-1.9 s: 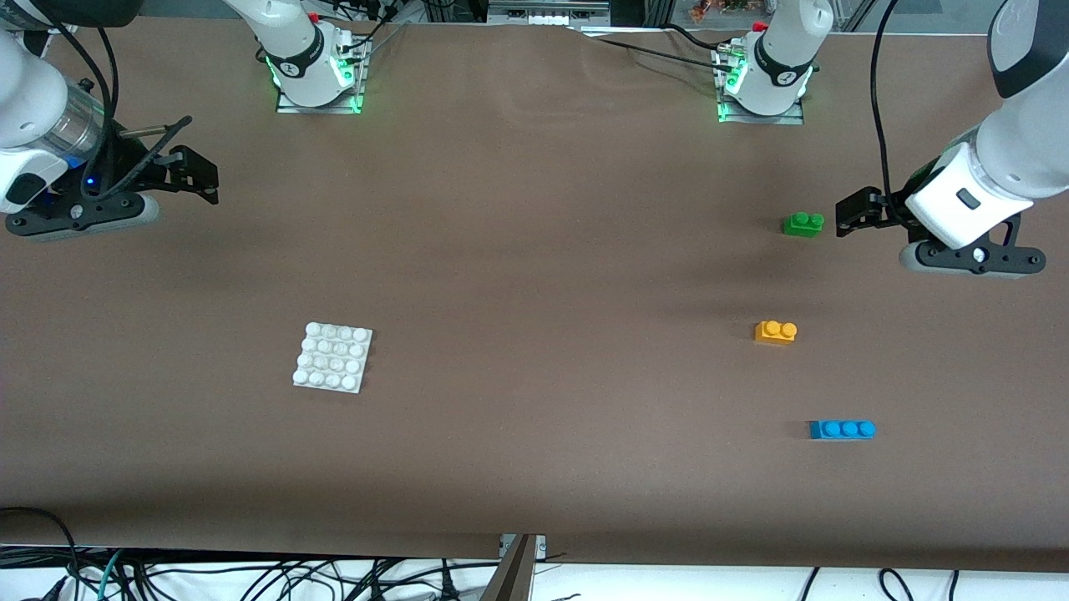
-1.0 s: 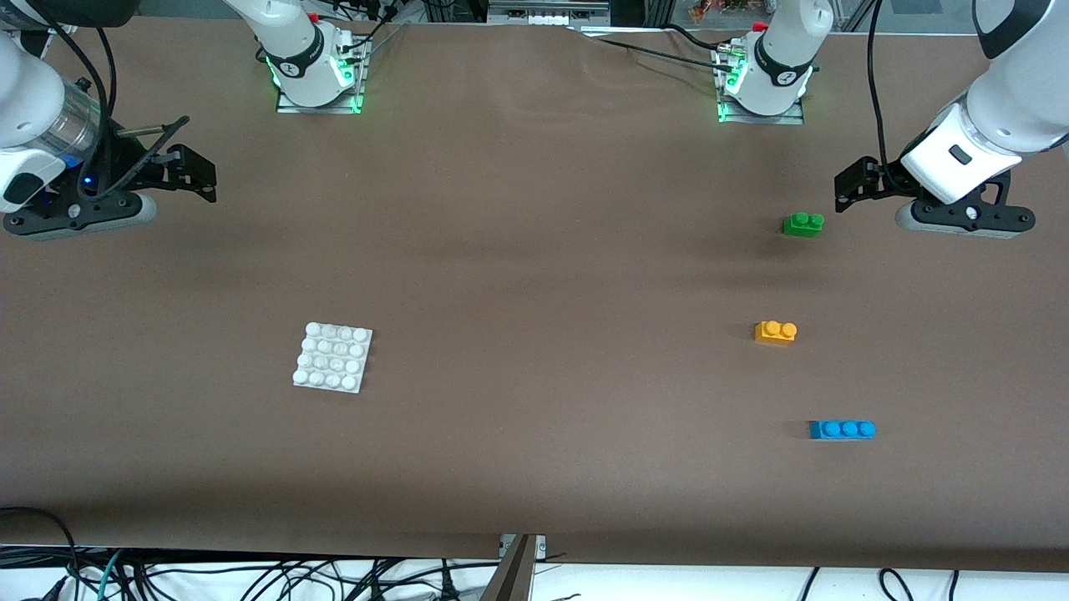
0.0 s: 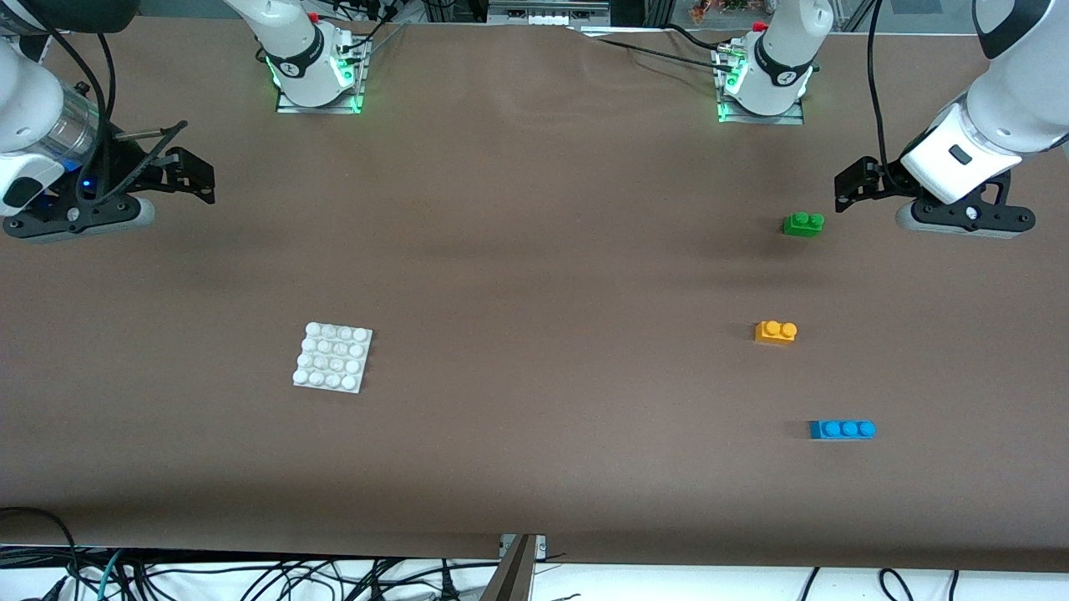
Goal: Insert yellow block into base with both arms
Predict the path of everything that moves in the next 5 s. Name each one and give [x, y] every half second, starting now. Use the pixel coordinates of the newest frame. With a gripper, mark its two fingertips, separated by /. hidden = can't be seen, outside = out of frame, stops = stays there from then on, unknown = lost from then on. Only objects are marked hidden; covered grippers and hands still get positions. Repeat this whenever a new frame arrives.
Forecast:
white studded base: [332, 357] [332, 357] [332, 357] [332, 357] [332, 357] [332, 357] [332, 357] [337, 357] [352, 356] [366, 356] [410, 351]
robot's right gripper: [140, 208]/[208, 197] [139, 208]/[207, 198] [140, 208]/[207, 198] [153, 245]/[217, 235] [212, 303]/[261, 303] [251, 322]/[292, 330] [293, 348]/[336, 350] [285, 355]/[327, 357] [295, 358]/[336, 361] [328, 359]/[370, 357] [381, 348]/[422, 350]

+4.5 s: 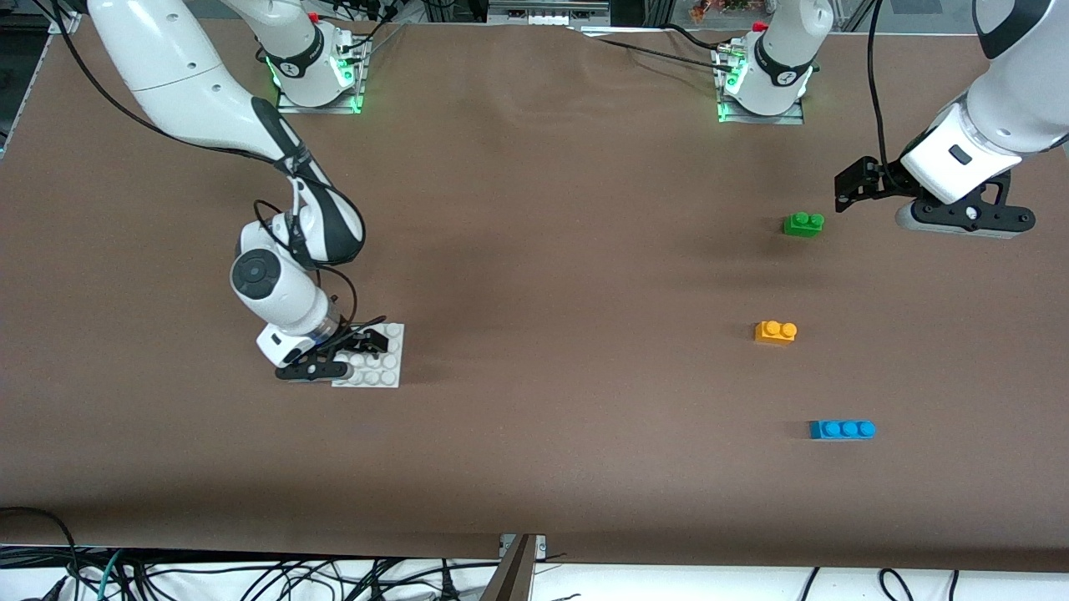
white studded base: [368, 356] [414, 351] [460, 347] [505, 342] [508, 346] [522, 344] [546, 340] [571, 336] stops
robot's right gripper: [331, 358]/[374, 357] [384, 348]/[426, 350] [438, 341]/[480, 344] [474, 334]/[516, 334] [477, 345]/[520, 339] [495, 341]/[538, 333] [517, 337]/[559, 330] [542, 326]/[585, 319] [525, 343]/[569, 335] [513, 356]/[557, 350] [501, 363]/[546, 360]

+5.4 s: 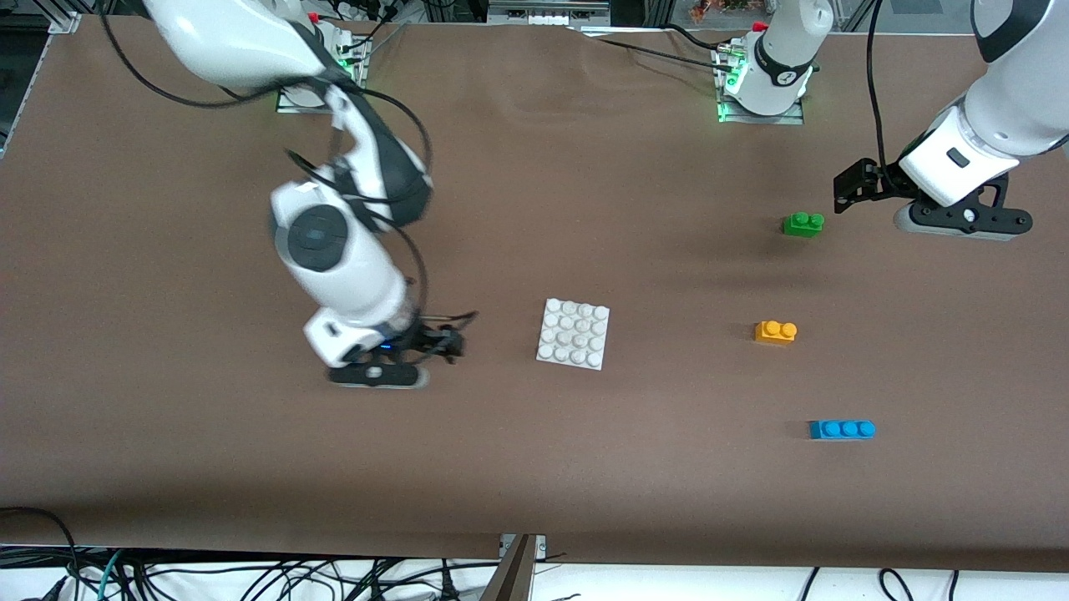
yellow block: [775, 332] [775, 332] [775, 332] [775, 332] [774, 332] [772, 333] [749, 334] [672, 328] [607, 322] [595, 323] [584, 324]
robot's left gripper: [838, 208]/[902, 214] [809, 279]/[865, 283] [783, 330]/[833, 335] [760, 335]/[806, 342] [752, 331]/[797, 338] [755, 332]/[786, 337] [749, 335]/[783, 341] [645, 321]/[680, 328] [571, 315]/[604, 320] [565, 313]/[596, 318] [561, 317]/[592, 322]
robot's right gripper: [397, 357]/[449, 359] [200, 253]/[263, 251] [88, 178]/[158, 176] [89, 176]/[159, 175] [86, 174]/[156, 173] [85, 176]/[155, 176] [87, 177]/[156, 176] [91, 177]/[160, 177] stops

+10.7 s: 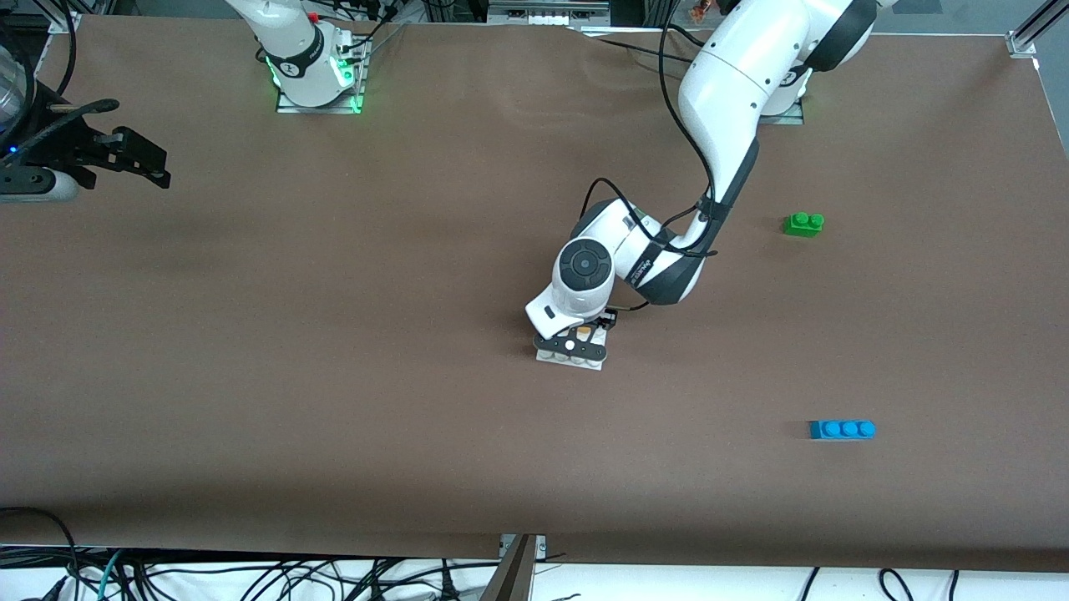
robot's left gripper: [560, 319]/[590, 325] [559, 315]/[590, 321] [559, 315]/[590, 321] [559, 315]/[590, 322] [559, 315]/[590, 322] [559, 315]/[589, 323] [559, 316]/[589, 323] [547, 315]/[590, 326] [546, 289]/[594, 299] [611, 288]/[667, 292] [721, 262]/[786, 261]
robot's right gripper: [96, 182]/[164, 182] [96, 182]/[164, 182] [96, 182]/[164, 182] [96, 182]/[164, 182] [96, 182]/[164, 182] [87, 185]/[156, 184] [78, 185]/[147, 183] [64, 184]/[135, 184] [51, 183]/[122, 183] stops

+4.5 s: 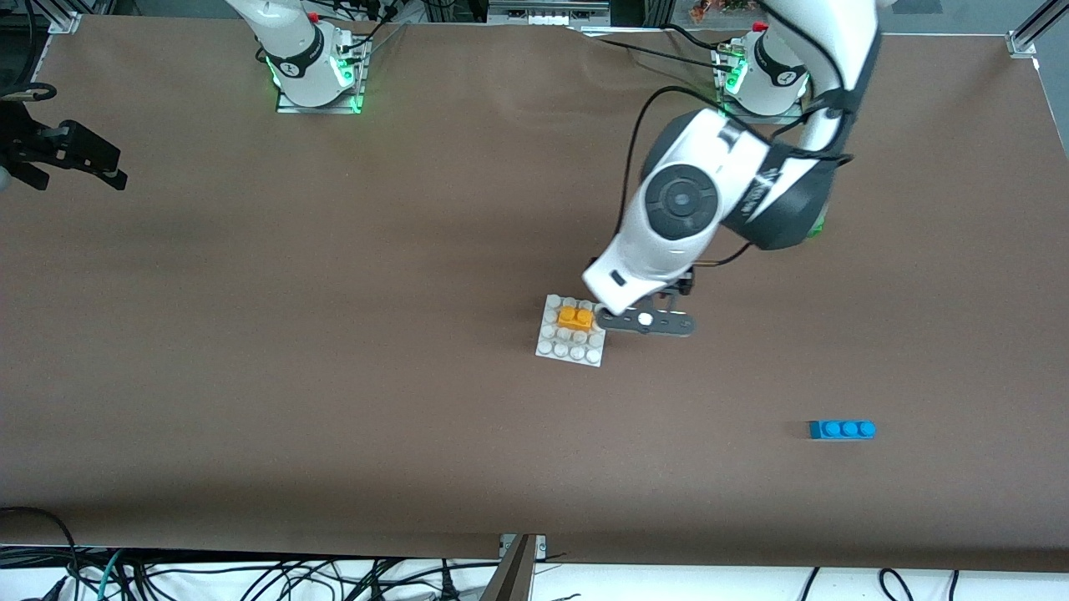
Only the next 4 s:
robot's left gripper: [604, 287]/[659, 292] [711, 266]/[775, 265] [824, 228]/[891, 229] [854, 224]/[918, 227] stops
robot's right gripper: [49, 183]/[121, 183] [48, 182]/[120, 182] [48, 181]/[120, 181] [29, 172]/[103, 174] [27, 171]/[101, 173] [36, 170]/[110, 171] [46, 170]/[118, 170] [54, 170]/[125, 169] [59, 169]/[130, 168]

